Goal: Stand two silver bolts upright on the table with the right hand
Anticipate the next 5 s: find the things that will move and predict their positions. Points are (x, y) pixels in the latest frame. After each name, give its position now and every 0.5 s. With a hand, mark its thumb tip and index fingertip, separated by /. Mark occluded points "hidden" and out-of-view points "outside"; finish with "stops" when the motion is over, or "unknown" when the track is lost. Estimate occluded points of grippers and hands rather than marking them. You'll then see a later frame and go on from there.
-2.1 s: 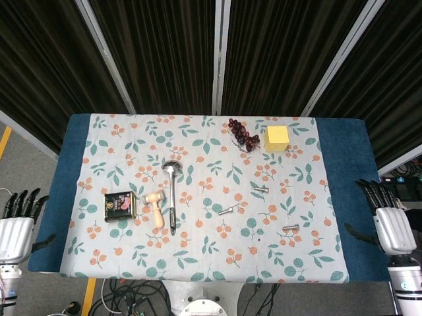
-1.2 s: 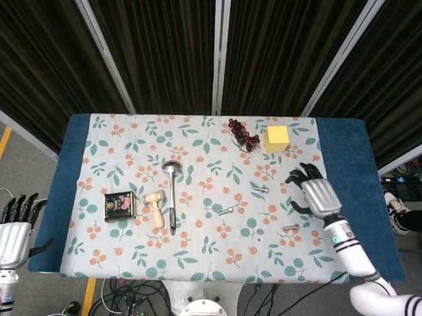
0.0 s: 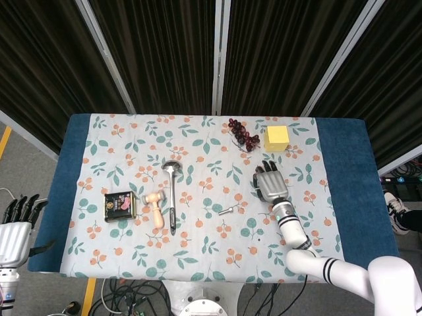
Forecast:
silver bolt: (261, 190) (265, 183) stops
right robot hand: (257, 190)/(255, 185) (262, 185)/(259, 180) (263, 182)/(262, 176) (264, 182)/(262, 176) (264, 182)/(261, 173) (261, 186)/(258, 167) (249, 199)/(242, 177) (228, 214)/(218, 203) (222, 214)/(213, 204) (222, 214)/(214, 206) (225, 212)/(221, 208)

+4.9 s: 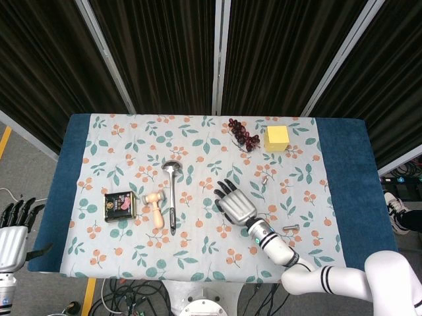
silver bolt: (291, 228) (291, 228) (291, 228) (291, 228) (291, 228) (291, 228) (291, 228) (291, 228) (290, 226) (289, 222) (286, 219)
right robot hand: (224, 214)/(220, 210) (231, 206)/(228, 201) (231, 205)/(228, 199) (231, 202)/(226, 197) (238, 204)/(230, 192) (258, 209)/(249, 191) (291, 230)/(284, 219) (287, 231)/(282, 223) (286, 230)/(283, 225) (288, 225)/(285, 220) (289, 221)/(287, 215)

